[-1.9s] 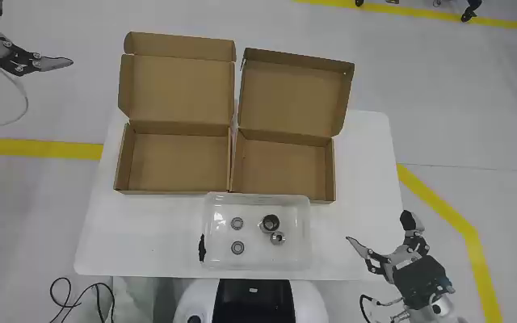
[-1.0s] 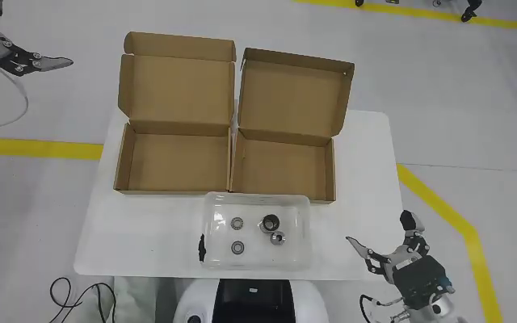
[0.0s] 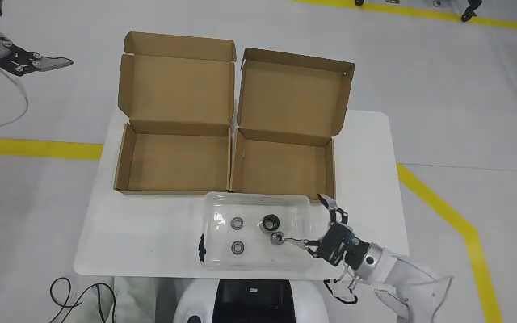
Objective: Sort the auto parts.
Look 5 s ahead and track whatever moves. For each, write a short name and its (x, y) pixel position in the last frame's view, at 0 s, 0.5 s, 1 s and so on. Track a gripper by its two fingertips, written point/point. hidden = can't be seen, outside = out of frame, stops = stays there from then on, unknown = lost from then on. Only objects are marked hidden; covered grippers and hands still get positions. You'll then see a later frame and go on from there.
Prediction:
large dark cylindrical needle bearing: (270, 224) (270, 224) (270, 224) (270, 224) (270, 224) (270, 224) (268, 224) (264, 222) (257, 214) (254, 194) (251, 168)
robot's right gripper: (286, 245)/(318, 194) (277, 254)/(300, 201) (274, 254)/(295, 201) (267, 250)/(282, 200) (263, 250)/(275, 207) (261, 247)/(272, 207) (260, 239)/(267, 213) (256, 231)/(261, 216) (251, 226)/(256, 209) (253, 206)/(257, 186) (248, 185)/(253, 161)

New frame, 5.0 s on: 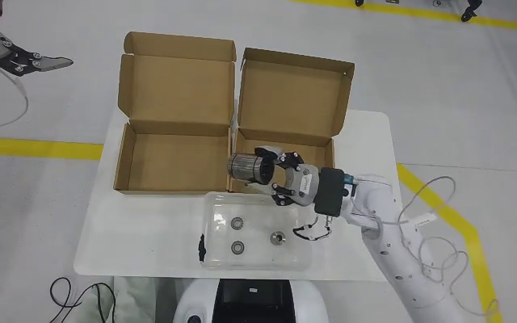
large dark cylindrical needle bearing: (251, 168) (254, 143) (257, 142) (261, 149) (261, 158) (262, 162) stops
robot's right gripper: (248, 185)/(253, 161) (252, 164)/(260, 134) (251, 163)/(260, 133) (256, 165)/(266, 141) (252, 168)/(261, 150) (254, 170)/(261, 156) (251, 172)/(259, 160) (251, 166)/(259, 156) (250, 166)/(261, 153) (245, 172)/(264, 145) (239, 192)/(252, 161)

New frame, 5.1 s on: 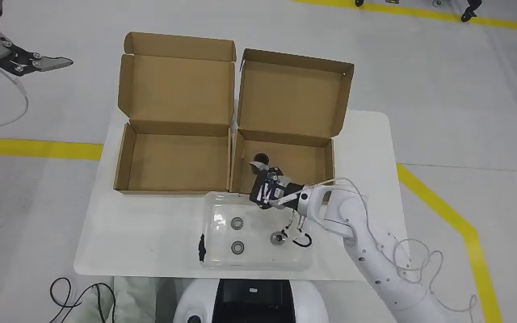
small silver cylindrical bearing: (277, 238) (277, 238) (277, 238) hidden hidden hidden hidden (238, 193) (241, 164) (255, 127) (257, 118)
robot's right gripper: (240, 200)/(252, 166) (259, 232)/(266, 203) (271, 250)/(276, 222) (271, 252)/(276, 225) (273, 252)/(278, 228) (274, 243)/(275, 235) (262, 239)/(263, 231) (236, 212)/(238, 203) (235, 177)/(237, 166) (251, 142)/(255, 128) (253, 132)/(256, 115)

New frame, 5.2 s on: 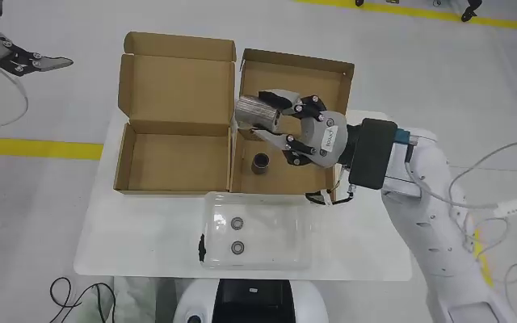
small silver cylindrical bearing: (258, 115) (252, 141) (257, 152) (268, 160) (276, 166) (280, 168) (281, 167) (280, 166) (279, 166) hidden (279, 166)
robot's right gripper: (254, 132)/(257, 115) (249, 157)/(252, 142) (252, 163)/(256, 152) (264, 167)/(268, 159) (268, 173)/(272, 168) (275, 172)/(279, 166) (276, 170)/(280, 165) (269, 173)/(281, 160) (267, 179)/(294, 146) (243, 204)/(263, 155) (226, 234)/(237, 183)

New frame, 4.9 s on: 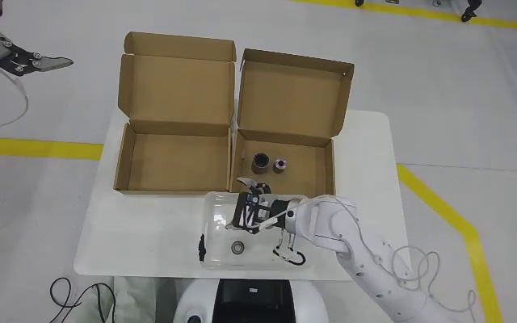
robot's right gripper: (228, 233)/(240, 180) (224, 236)/(236, 184) (224, 236)/(236, 184) (225, 234)/(236, 187) (226, 243)/(235, 207) (228, 246)/(240, 210) (231, 241)/(242, 210) (232, 235)/(239, 216) (235, 223)/(236, 219) (233, 220)/(234, 216) (229, 223)/(231, 219)

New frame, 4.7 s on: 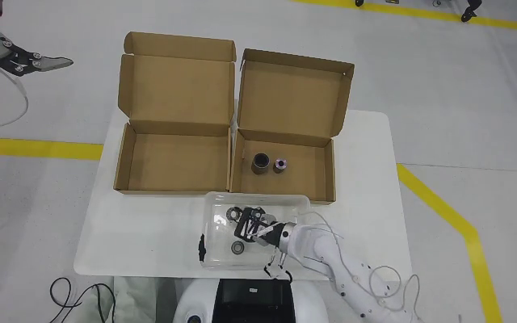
silver tapered roller bearing: (234, 214) (231, 211) (230, 198) (221, 178) (212, 153) (218, 146) (213, 149) (210, 152) (205, 158) hidden hidden
robot's right gripper: (230, 221)/(232, 217) (229, 221)/(230, 217) (230, 206)/(231, 201) (221, 190)/(222, 183) (213, 166)/(215, 159) (218, 159)/(220, 152) (215, 160)/(216, 153) (209, 159)/(211, 154) (203, 164)/(204, 160) (198, 175)/(199, 171) (195, 177)/(201, 161)

